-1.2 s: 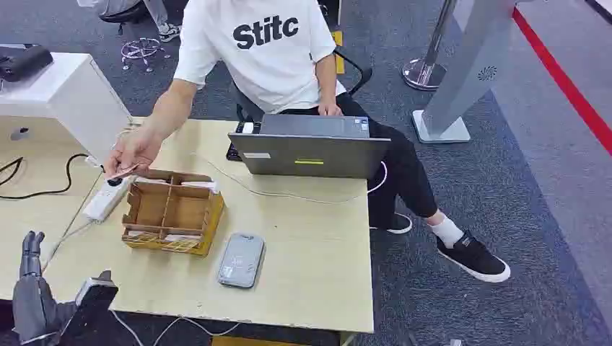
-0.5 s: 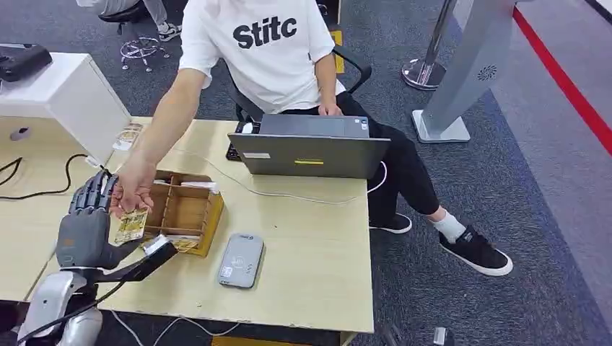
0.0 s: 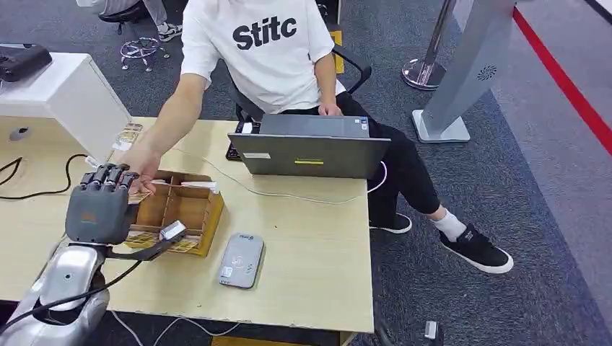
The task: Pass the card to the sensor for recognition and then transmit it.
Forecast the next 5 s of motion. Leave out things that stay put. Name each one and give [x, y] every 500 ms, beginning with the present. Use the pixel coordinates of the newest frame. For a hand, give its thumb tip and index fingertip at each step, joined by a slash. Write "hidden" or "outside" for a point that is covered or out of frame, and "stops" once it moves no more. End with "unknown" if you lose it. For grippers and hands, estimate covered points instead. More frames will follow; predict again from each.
yellow printed card: [131, 200] [128, 189] [207, 219] [246, 246] [247, 254] [239, 243] [207, 218] [176, 193] [183, 167] [208, 161] [221, 176]
robot hand: [135, 203]/[134, 176] [131, 192]/[130, 175] [206, 221]/[209, 205] [247, 247]/[253, 233] [248, 255]/[256, 241] [240, 245]/[246, 231] [209, 220]/[211, 206] [179, 195]/[176, 181] [170, 193]/[163, 158] [182, 218]/[180, 164] [195, 247]/[207, 196]
human hand on the left: [129, 193]/[117, 193] [127, 172]/[106, 168] [160, 167]/[142, 186] [161, 168]/[149, 190] [162, 168]/[150, 190] [161, 169]/[150, 189] [158, 172]/[147, 185] [154, 175]/[144, 181] [175, 161]/[172, 165] [203, 154]/[206, 160] [200, 163]/[194, 170]

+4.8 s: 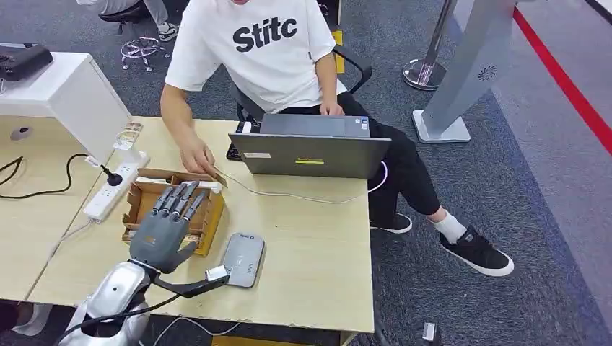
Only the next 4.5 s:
yellow printed card: [183, 243] [186, 274] [182, 285] stops
yellow printed card: [142, 238] [142, 238] [143, 239] [158, 241] [161, 242] [161, 240] [159, 240] [154, 230] [135, 187] [133, 173]
wooden compartment box: [174, 211] [174, 211] [175, 213] [188, 215] stops
robot hand: [195, 245]/[205, 193] [195, 251]/[209, 200] [193, 253]/[206, 203] [164, 261]/[175, 211] [155, 263]/[167, 212] [156, 254]/[160, 228] [155, 247]/[160, 237] [151, 236]/[155, 226] [135, 194]/[132, 183] [130, 193]/[118, 164]
human hand on the left: [213, 164]/[213, 174] [180, 162]/[166, 164] [175, 170]/[164, 179] [185, 173]/[176, 181] [186, 173]/[179, 182] [186, 173]/[179, 182] [186, 173]/[179, 183] [185, 170]/[173, 181] [174, 155]/[142, 173] [136, 166]/[114, 175]

